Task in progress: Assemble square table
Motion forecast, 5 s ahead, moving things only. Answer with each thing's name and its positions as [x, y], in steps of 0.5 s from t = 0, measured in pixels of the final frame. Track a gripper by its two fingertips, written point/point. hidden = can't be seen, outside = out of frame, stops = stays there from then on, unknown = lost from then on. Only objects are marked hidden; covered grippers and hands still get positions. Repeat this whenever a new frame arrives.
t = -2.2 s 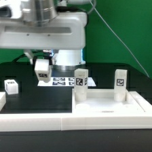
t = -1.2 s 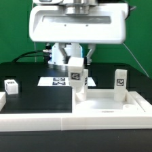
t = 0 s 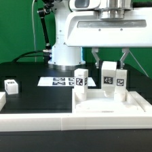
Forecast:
white table leg: [109, 78] [119, 80] [126, 80] [130, 82] [131, 83] [132, 84] [132, 86] [133, 87] [134, 87] [134, 88] [134, 89]
gripper: [103, 67]/[116, 68] [113, 69]/[126, 69] [119, 68]/[133, 67] [123, 70]/[136, 70] [123, 71]/[136, 71] [125, 72]/[137, 71] [126, 74]/[138, 74] [127, 75]/[140, 75] [128, 75]/[140, 75] [127, 75]/[139, 75] [127, 76]/[139, 76]

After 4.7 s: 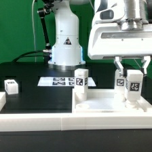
white table leg: [134, 88] [135, 90] [136, 91] [137, 91] stops
white square tabletop: [107, 104] [108, 104] [109, 104] [111, 104] stops
gripper: [127, 76]/[139, 75] [128, 78]/[140, 78] [129, 80]/[142, 79] [130, 80]/[143, 80] [125, 80]/[148, 80] [123, 80]/[150, 80] [123, 73]/[150, 73] [120, 77]/[148, 77] [124, 78]/[151, 78] [123, 78]/[151, 78] [121, 81]/[150, 80]

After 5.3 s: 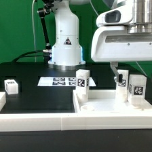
gripper: [122, 81]/[151, 81] [129, 81]/[147, 81] [131, 81]/[144, 81] [129, 80]/[141, 81] [129, 80]/[137, 82] [131, 80]/[134, 82] [131, 80]/[143, 83] [128, 81]/[151, 84] [128, 82]/outside [126, 83]/outside [129, 84]/[148, 84]

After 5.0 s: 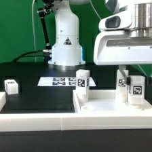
gripper: [129, 84]/[148, 84] [131, 84]/[144, 84] [129, 84]/[142, 85] [128, 84]/[138, 86] [128, 84]/[134, 86] [125, 85]/[145, 89] [123, 86]/[150, 88] [124, 86]/outside [124, 86]/outside [129, 85]/[145, 85] [130, 85]/[143, 85]

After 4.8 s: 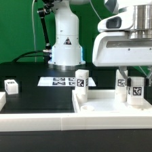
gripper: [131, 85]/[143, 85] [127, 86]/[140, 86] [126, 86]/[137, 87] [126, 85]/[132, 88] [127, 85]/[132, 89] [129, 84]/[148, 88] [126, 84]/[151, 88] [124, 85]/outside [124, 85]/outside [129, 86]/[146, 86] [131, 85]/[144, 86]

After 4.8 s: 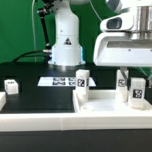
gripper: [131, 86]/[144, 86] [131, 85]/[143, 87] [133, 85]/[141, 87] [134, 85]/[137, 87] [134, 85]/[139, 88] [129, 84]/[150, 89] [125, 85]/outside [124, 85]/outside [130, 86]/[144, 86] [129, 86]/[143, 86] [129, 85]/[139, 87]

